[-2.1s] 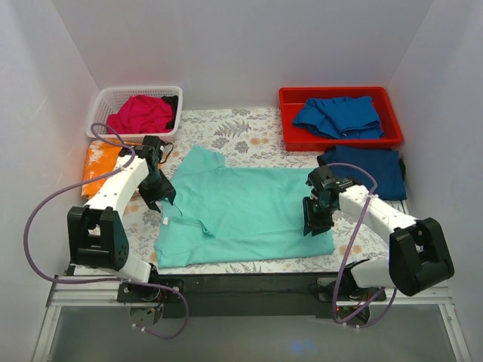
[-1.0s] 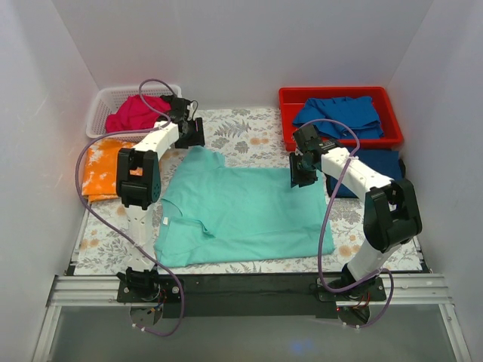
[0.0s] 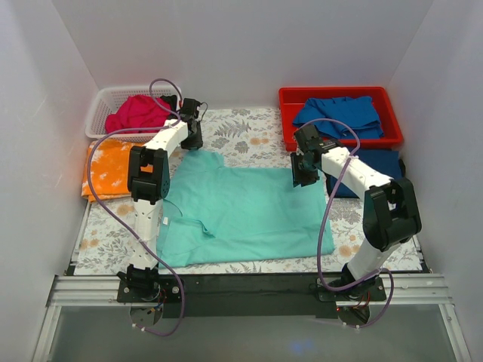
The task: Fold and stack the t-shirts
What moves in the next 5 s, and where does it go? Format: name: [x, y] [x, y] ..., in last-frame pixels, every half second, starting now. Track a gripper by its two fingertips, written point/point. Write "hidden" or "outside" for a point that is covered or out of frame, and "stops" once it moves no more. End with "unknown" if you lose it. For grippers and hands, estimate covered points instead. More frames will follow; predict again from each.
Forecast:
teal t-shirt: [238, 212] [238, 212] [238, 212] [237, 211] [237, 210] [237, 210] [238, 206] [243, 198] [243, 207] [245, 211] [247, 215]
robot's left gripper: [194, 150]/[198, 147] [193, 152]/[201, 145] [198, 150]/[198, 150] [194, 143]/[194, 143] [194, 142]/[194, 142] [193, 143]/[193, 143] [192, 136]/[192, 136] [188, 138]/[188, 138] [179, 168]/[179, 168] [177, 192]/[177, 192] [177, 206]/[182, 200]
robot's right gripper: [294, 184]/[301, 184] [294, 186]/[301, 186] [295, 187]/[302, 187] [308, 164]/[315, 165] [316, 165]/[323, 166] [315, 167]/[315, 167] [318, 158]/[318, 158] [323, 154]/[323, 154] [326, 175]/[326, 175] [329, 193]/[329, 193] [332, 200]/[336, 200]

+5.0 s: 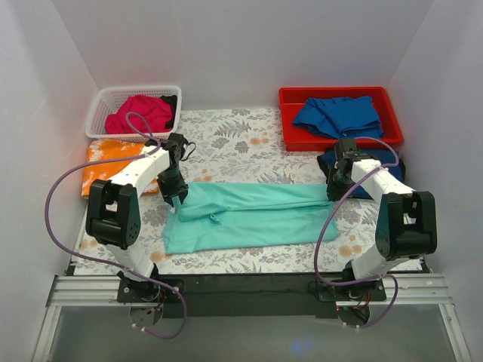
robot's left gripper: [177, 206]/[181, 201] [184, 199]/[190, 192] [190, 204]/[194, 199] [185, 201]/[189, 195] [205, 204]/[209, 200] [210, 217]/[214, 214] [212, 230]/[216, 227] [214, 213]/[217, 210] [214, 218]/[217, 216] [219, 225]/[222, 223] [214, 234]/[217, 232]
robot's right gripper: [331, 199]/[333, 199] [335, 197]/[341, 198] [282, 183]/[287, 182] [245, 183]/[248, 182] [251, 193]/[255, 191] [268, 184]/[271, 183] [270, 187]/[273, 186] [270, 187]/[272, 186] [272, 192]/[274, 191] stops

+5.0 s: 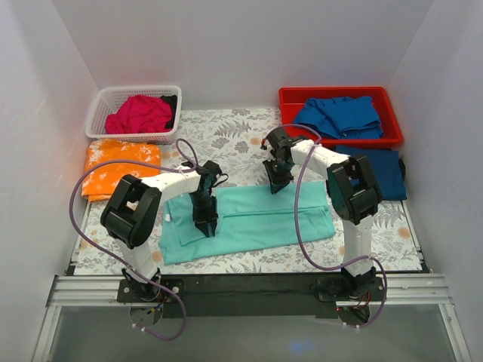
teal t-shirt: [243, 219] [243, 219] [243, 219] [243, 219] [245, 214] [252, 190] [248, 166] [245, 166] [240, 183] [231, 191] [230, 192]
robot's left gripper: [213, 236]/[216, 234] [216, 216]/[219, 213] [205, 229]/[209, 226] [190, 224]/[194, 220] [190, 218]/[193, 215] [202, 165]/[204, 162] [210, 135]/[212, 132] [211, 123]/[214, 118] [209, 119]/[211, 113] [205, 127]/[208, 121] [208, 197]/[219, 179]
robot's right gripper: [272, 192]/[274, 191] [271, 191]/[273, 191] [270, 189]/[272, 188] [270, 188]/[272, 187] [274, 181]/[276, 181] [278, 171]/[281, 171] [288, 191]/[291, 190] [280, 222]/[283, 221] [239, 247]/[241, 246] [215, 238]/[223, 231] [277, 211]/[301, 205]

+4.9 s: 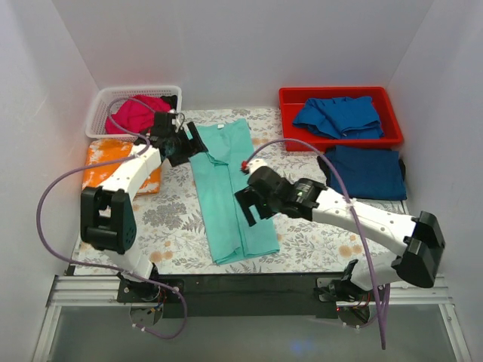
robot's left gripper: [197, 164]/[206, 145] [203, 237]/[208, 225] [205, 261]/[209, 253] [216, 250]/[219, 243] [213, 256]/[217, 248] [213, 261]/[217, 253] [215, 253]/[219, 245] [219, 256]/[222, 249] [218, 255]/[218, 254] stops
robot's right gripper: [245, 215]/[269, 202] [280, 218]/[298, 215] [274, 235]/[291, 232] [273, 238]/[290, 235] [274, 238]/[290, 235] [273, 241]/[290, 238] [273, 241]/[289, 238] [273, 244]/[290, 242] [268, 245]/[282, 243] [275, 249]/[275, 249] [276, 250]/[276, 250]

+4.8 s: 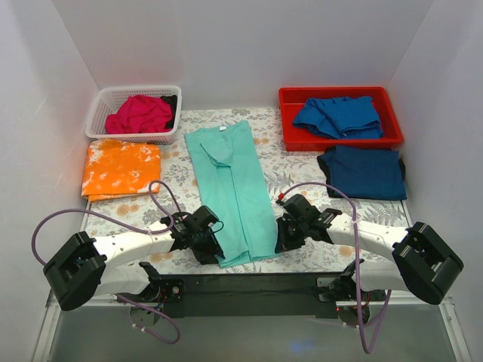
teal t-shirt: [232, 194] [234, 196] [233, 194] [231, 179] [231, 168] [232, 161] [232, 160] [231, 159] [231, 152] stops
robot's left gripper: [220, 258]/[222, 252] [221, 257]/[221, 257] [211, 252]/[211, 252] [206, 211]/[206, 211] [202, 175]/[202, 175] [202, 163]/[204, 161] [207, 161]/[208, 160] [215, 180]/[215, 179] [212, 160]/[212, 159] [214, 133]/[214, 131] [204, 162]/[206, 157]
robot's right gripper: [276, 250]/[276, 250] [276, 251]/[276, 251] [275, 251]/[275, 251] [262, 204]/[262, 204] [259, 170]/[259, 170] [254, 157]/[261, 156] [259, 160]/[266, 159] [254, 174]/[260, 173] [246, 149]/[252, 148] [260, 142]/[266, 141] [264, 170]/[276, 168]

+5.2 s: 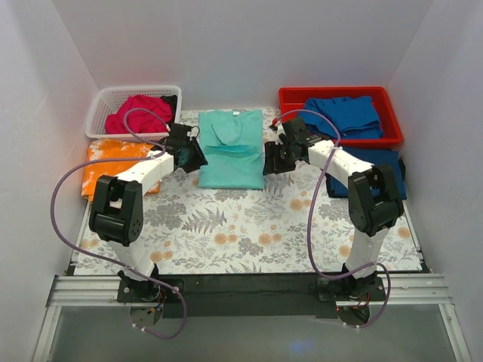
teal t-shirt: [231, 149] [231, 149] [231, 150] [231, 152] [230, 162] [229, 177] [227, 184] [225, 184] [223, 179] stops
robot's left gripper: [203, 166]/[206, 160] [200, 178]/[202, 172] [203, 184]/[205, 180] [205, 183]/[206, 181] [202, 197]/[202, 197] [198, 205]/[198, 205] [192, 207]/[192, 207] [191, 217]/[191, 217] [187, 180]/[187, 180] [194, 166]/[194, 166] [199, 155]/[200, 152]
robot's right gripper: [264, 173]/[275, 171] [259, 181]/[270, 180] [255, 181]/[265, 181] [254, 186]/[257, 186] [259, 199]/[259, 199] [263, 211]/[263, 211] [264, 210]/[264, 210] [265, 217]/[265, 217] [256, 184]/[256, 184] [252, 163]/[252, 163] [250, 155]/[257, 155]

